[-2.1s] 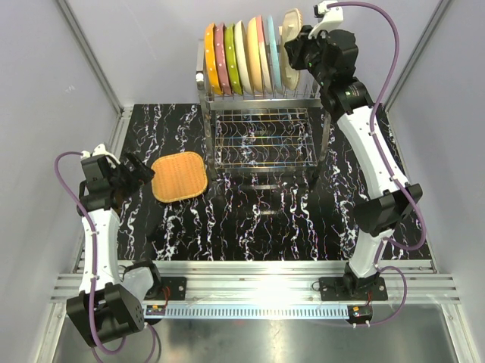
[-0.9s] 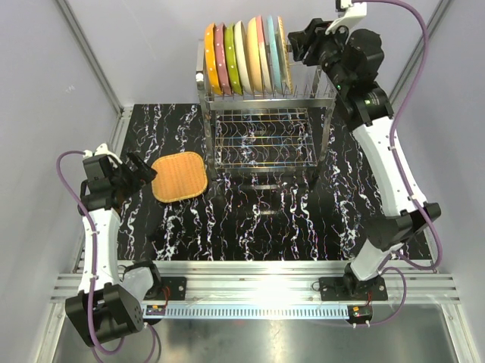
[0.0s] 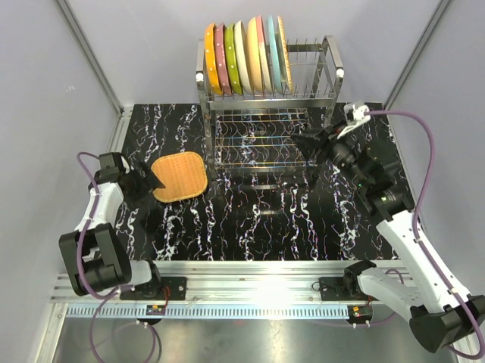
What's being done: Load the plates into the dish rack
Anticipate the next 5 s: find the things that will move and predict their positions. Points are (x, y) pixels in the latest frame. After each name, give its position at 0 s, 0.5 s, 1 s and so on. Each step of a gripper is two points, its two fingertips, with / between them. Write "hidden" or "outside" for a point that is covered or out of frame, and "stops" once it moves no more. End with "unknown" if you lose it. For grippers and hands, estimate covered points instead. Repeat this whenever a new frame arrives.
square woven wicker plate: (179, 177) (179, 177) (179, 177) (180, 175) (175, 173) (172, 175) (172, 181) (176, 186) (174, 186) (177, 189) (200, 186)
robot's left gripper: (145, 202)/(163, 186) (152, 210)/(168, 193) (156, 202)/(168, 187) (161, 196)/(164, 191) (154, 184)/(155, 183) (151, 185)/(152, 184) (155, 191)/(155, 190) (158, 199)/(158, 198) (158, 196)/(160, 195) (156, 195)/(167, 183) (147, 180)/(164, 164)
robot's right gripper: (292, 135)/(303, 130) (287, 170)/(297, 165) (286, 168)/(296, 164) (283, 170)/(292, 166) (251, 195)/(263, 184) (216, 222)/(227, 200) (183, 217)/(190, 195) (179, 213)/(185, 197) (181, 208)/(182, 204) (191, 208)/(191, 207) (215, 214)/(216, 213)

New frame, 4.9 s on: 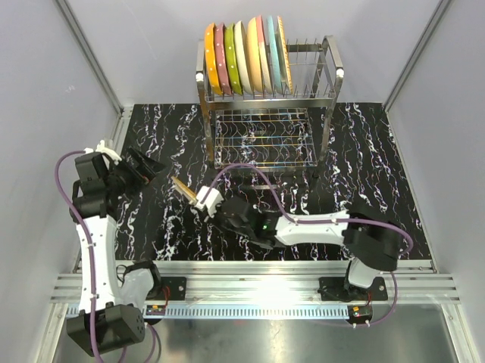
square woven wicker plate: (189, 194) (231, 161) (273, 115) (313, 48) (332, 30) (315, 36) (311, 39) (307, 43) (302, 45) stops
robot's left gripper: (148, 182)/(165, 165) (144, 181)/(162, 166) (141, 185)/(160, 171) (141, 188)/(161, 174) (142, 188)/(162, 174) (143, 188)/(163, 174) stops
robot's right gripper: (207, 213)/(207, 212) (244, 190)/(245, 189) (281, 138)/(283, 137) (318, 67)/(320, 67) (325, 41)/(326, 40) (314, 48)/(316, 48) (309, 51)/(310, 51) (304, 57)/(305, 57) (300, 52)/(301, 52) (293, 54)/(294, 54) (294, 56)/(295, 55)

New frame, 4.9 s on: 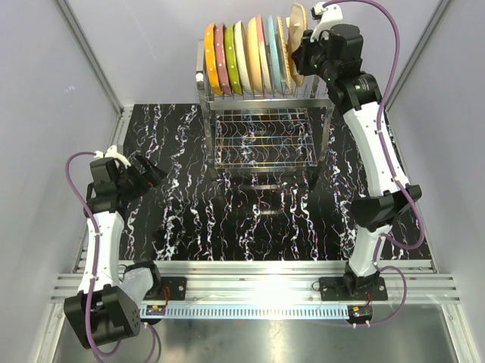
square woven wicker plate: (299, 44) (301, 48) (304, 52) (305, 54) (303, 54) (297, 54) (293, 54) stops
robot's left gripper: (145, 186)/(165, 173) (146, 186)/(165, 173) (146, 186)/(166, 173) (146, 186)/(166, 173) (146, 186)/(166, 173) (146, 186)/(166, 173) (146, 185)/(166, 173) (144, 183)/(165, 171) (146, 180)/(168, 170) (154, 179)/(176, 173) (151, 180)/(174, 173)
robot's right gripper: (294, 55)/(295, 55) (297, 59)/(298, 59) (295, 63)/(301, 62) (291, 64)/(301, 62) (295, 59)/(307, 57) (291, 67)/(303, 64) (296, 63)/(310, 59) (305, 102)/(332, 96) (315, 175)/(340, 179) (326, 176)/(350, 187) (335, 172)/(357, 187)

